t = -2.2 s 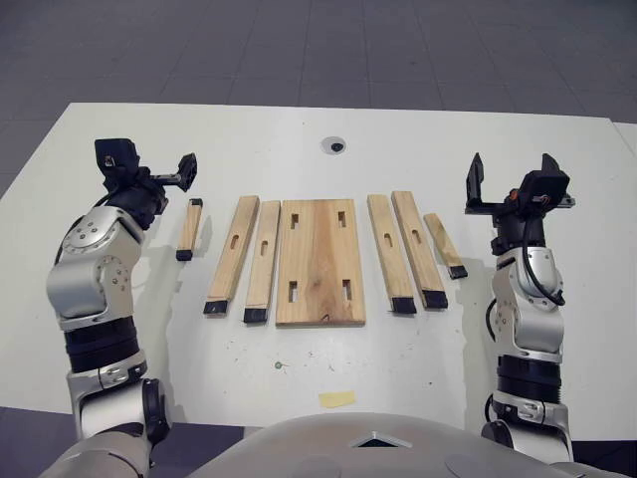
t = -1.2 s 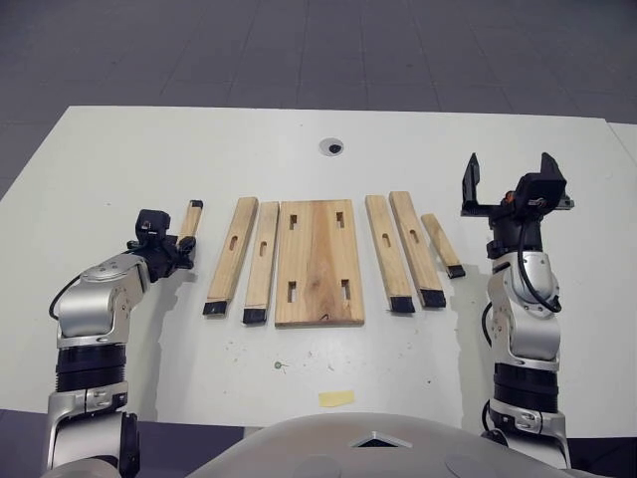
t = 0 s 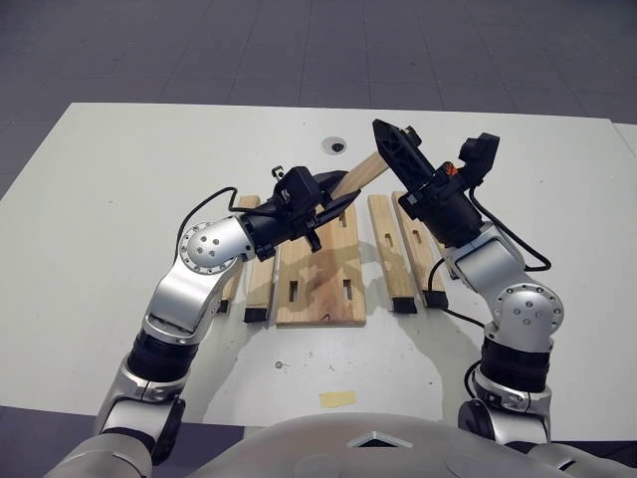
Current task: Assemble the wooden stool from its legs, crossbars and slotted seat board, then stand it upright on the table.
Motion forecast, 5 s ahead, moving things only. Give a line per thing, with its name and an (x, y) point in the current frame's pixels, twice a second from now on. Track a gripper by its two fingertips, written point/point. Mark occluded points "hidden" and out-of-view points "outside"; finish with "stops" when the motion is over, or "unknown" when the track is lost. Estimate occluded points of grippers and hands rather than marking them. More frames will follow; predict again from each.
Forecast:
short wooden crossbar with two black ends: (370, 167) (372, 166) (387, 158) (410, 191) (422, 215) (418, 213) (416, 210) (415, 209) (414, 209) (377, 218) (373, 218)
slotted wooden leg: (392, 253) (392, 253) (392, 253) (392, 253) (395, 252) (398, 249) (402, 245) (403, 244) (403, 244) (369, 253) (369, 253)
left gripper: (347, 172)/(360, 190) (348, 172)/(361, 190) (343, 173)/(358, 195) (285, 148)/(322, 172) (246, 132)/(298, 157) (245, 142)/(297, 170) (245, 147)/(295, 177) (247, 146)/(297, 176) (250, 145)/(300, 174) (251, 152)/(302, 178) (239, 158)/(290, 181)
right gripper: (375, 121)/(394, 132) (379, 132)/(391, 140) (399, 127)/(410, 136) (422, 166)/(433, 172) (430, 193)/(441, 196) (420, 192)/(433, 192) (411, 201)/(427, 200) (415, 129)/(450, 129) (426, 0)/(491, 1) (376, 180)/(420, 173) (395, 156)/(438, 150)

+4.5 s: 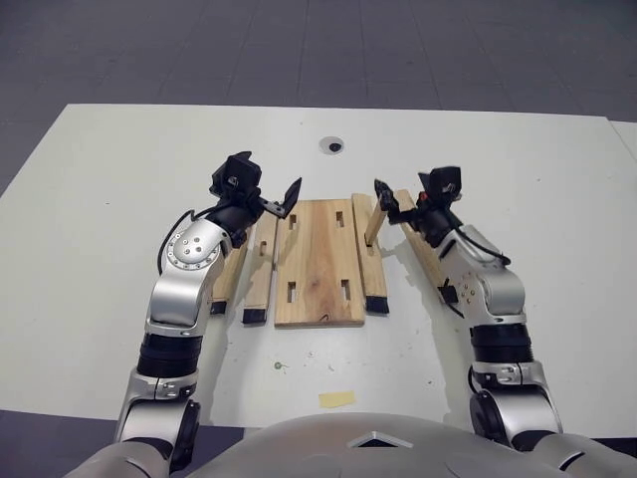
left gripper: (251, 152)/(302, 178) (239, 158)/(290, 181) (241, 160)/(292, 184) (243, 168)/(293, 191) (242, 185)/(290, 204) (245, 181)/(292, 201) (249, 191)/(295, 210) (246, 196)/(291, 214) (242, 180)/(289, 200) (240, 162)/(289, 185) (242, 177)/(288, 200)
right gripper: (376, 180)/(420, 173) (395, 156)/(438, 150) (358, 98)/(408, 90) (326, 97)/(375, 83) (324, 193)/(357, 170) (311, 83)/(355, 58) (349, 144)/(385, 125) (368, 178)/(412, 159) (351, 144)/(399, 119) (330, 102)/(376, 69) (313, 105)/(355, 74)

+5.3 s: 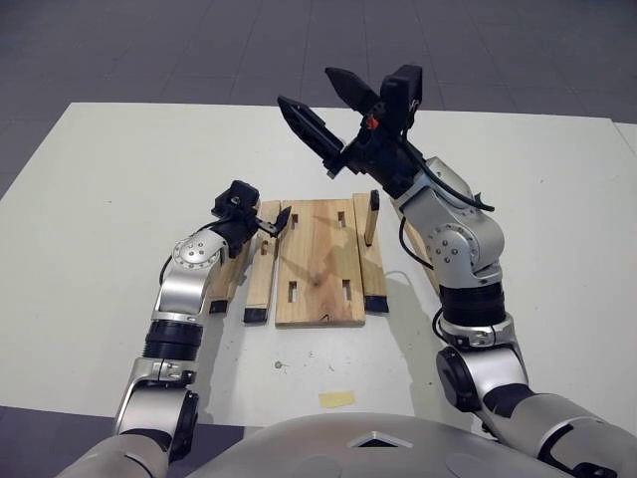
short wooden crossbar with two black ends: (371, 218) (371, 218) (371, 218) (374, 218) (373, 214) (370, 215) (372, 214) (381, 210) (384, 209) (386, 208) (377, 159)
slotted wooden leg: (369, 252) (369, 252) (369, 252) (369, 252) (368, 249) (367, 249) (369, 248) (379, 245) (382, 243) (384, 242) (366, 182)
slotted wooden leg: (263, 261) (263, 261) (263, 261) (263, 261) (259, 262) (250, 269) stops
left gripper: (245, 184)/(291, 206) (244, 190)/(289, 212) (244, 187)/(290, 209) (243, 191)/(288, 213) (242, 205)/(287, 225) (220, 219)/(266, 240) (221, 218)/(266, 239) (218, 219)/(263, 238) (218, 199)/(266, 219) (219, 178)/(269, 199) (271, 120)/(304, 119)
right gripper: (278, 97)/(325, 69) (299, 147)/(344, 114) (317, 94)/(370, 61) (311, 157)/(352, 119) (381, 104)/(441, 76) (360, 264)/(407, 250) (370, 276)/(419, 261) (381, 261)/(432, 246) (384, 265)/(422, 253) (386, 270)/(413, 261) (374, 227)/(403, 215)

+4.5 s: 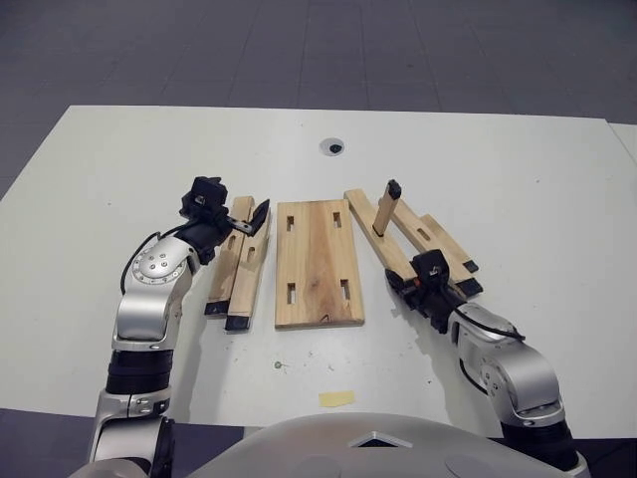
short wooden crossbar with two black ends: (386, 208) (377, 159) (367, 110) (356, 115) (336, 110) (282, 62) (259, 101) (255, 146) (254, 187) (260, 219) (288, 194)
slotted wooden leg: (384, 242) (366, 182) (347, 122) (329, 123) (303, 116) (248, 81) (214, 103) (211, 143) (214, 184) (224, 217) (251, 196)
slotted wooden leg: (230, 255) (230, 255) (230, 255) (230, 255) (230, 255) (230, 255) (220, 253) stops
slotted wooden leg: (249, 267) (249, 267) (249, 267) (249, 267) (249, 267) (249, 267) (237, 264) stops
slotted wooden seat board: (317, 263) (317, 263) (317, 263) (317, 263) (317, 263) (317, 263) (294, 268) (290, 269) (292, 270) (295, 272) (296, 275)
left gripper: (219, 178)/(269, 199) (271, 120)/(304, 119) (322, 62)/(339, 39) (306, 63)/(322, 42) (278, 55)/(292, 38) (200, 9)/(215, 6) (180, 48)/(194, 31) (188, 93)/(201, 74) (198, 134)/(211, 117) (216, 167)/(230, 153) (248, 132)/(264, 126)
right gripper: (386, 270)/(413, 261) (374, 227)/(403, 215) (362, 184)/(392, 169) (347, 188)/(377, 172) (338, 198)/(370, 181) (358, 238)/(396, 216) (325, 268)/(364, 236) (327, 270)/(370, 240) (342, 265)/(389, 242) (349, 259)/(397, 239) (325, 260)/(363, 228)

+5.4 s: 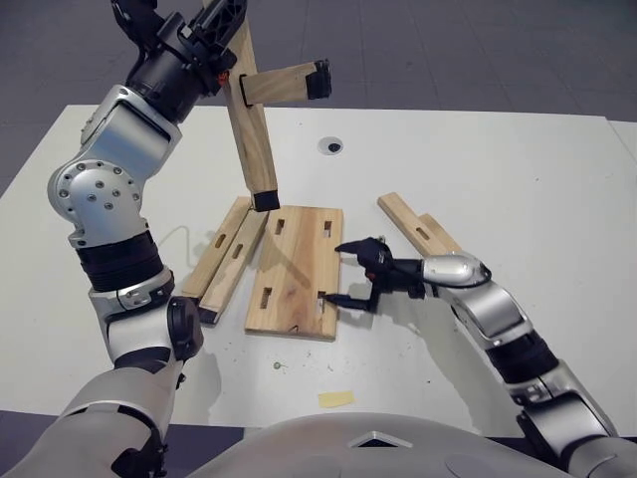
short wooden crossbar with two black ends: (286, 85) (315, 100) (344, 116) (384, 125) (366, 116) (286, 131) (275, 140) (264, 147) (252, 151) (253, 154) (265, 160)
slotted wooden leg: (243, 98) (267, 101) (291, 105) (326, 100) (310, 90) (229, 116) (227, 138) (222, 156) (211, 162) (211, 163) (222, 164)
slotted wooden leg: (429, 245) (429, 245) (429, 245) (429, 245) (429, 245) (428, 245) (421, 245) (415, 245) stops
slotted wooden seat board: (298, 271) (314, 243) (330, 215) (330, 215) (330, 215) (327, 216) (317, 217) (310, 217) stops
left gripper: (229, 5)/(245, 0) (257, 17)/(275, 8) (285, 30)/(305, 17) (316, 30)/(339, 19) (293, 28)/(315, 15) (210, 57)/(228, 44) (198, 87)/(216, 75) (186, 113)/(203, 101) (172, 120)/(189, 109) (172, 122)/(189, 111) (188, 122)/(206, 111)
right gripper: (324, 297)/(334, 249) (325, 232)/(354, 191) (325, 166)/(374, 133) (314, 161)/(362, 142) (321, 191)/(365, 163) (372, 256)/(412, 231) (347, 254)/(387, 227) (328, 251)/(368, 223) stops

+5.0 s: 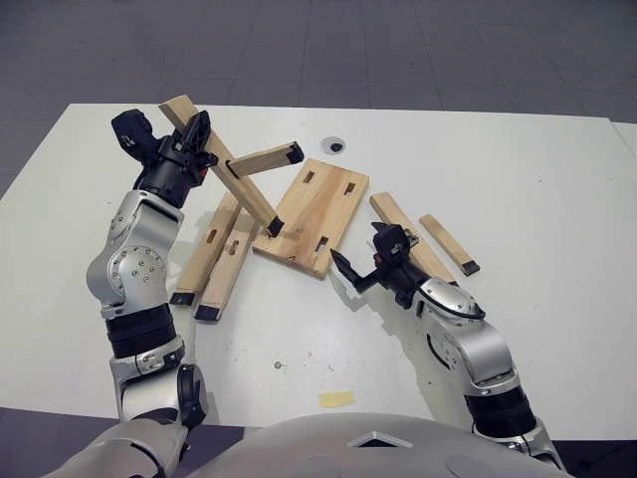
short wooden crossbar with two black ends: (265, 160) (282, 174) (294, 191) (294, 207) (302, 198) (301, 196) (301, 196) (301, 196) (306, 197) (318, 199) (330, 204)
slotted wooden leg: (222, 164) (231, 164) (243, 174) (243, 187) (250, 177) (249, 175) (249, 175) (249, 175) (253, 178) (264, 184) (273, 194)
slotted wooden leg: (208, 248) (208, 248) (208, 248) (208, 248) (208, 248) (208, 248) (208, 248) (206, 248) (204, 245) (202, 237) (274, 146)
slotted wooden seat board: (312, 217) (312, 217) (311, 217) (312, 218) (317, 211) (318, 210) (317, 210) (317, 210) (319, 210) (323, 209) (326, 211)
left gripper: (188, 122)/(206, 111) (202, 119)/(224, 111) (220, 130)/(243, 125) (221, 147)/(245, 145) (230, 113)/(256, 117) outside (171, 189)/(215, 212) (179, 215)/(218, 239) (183, 237)/(213, 259) (179, 244)/(196, 261) (245, 159)/(267, 176)
right gripper: (330, 249)/(372, 223) (330, 250)/(372, 223) (329, 247)/(371, 221) (330, 247)/(372, 220) (328, 243)/(370, 216) (327, 242)/(369, 216) (333, 248)/(375, 224) (334, 249)/(376, 225) (333, 248)/(376, 226) (332, 248)/(376, 227) (421, 76)/(456, 81)

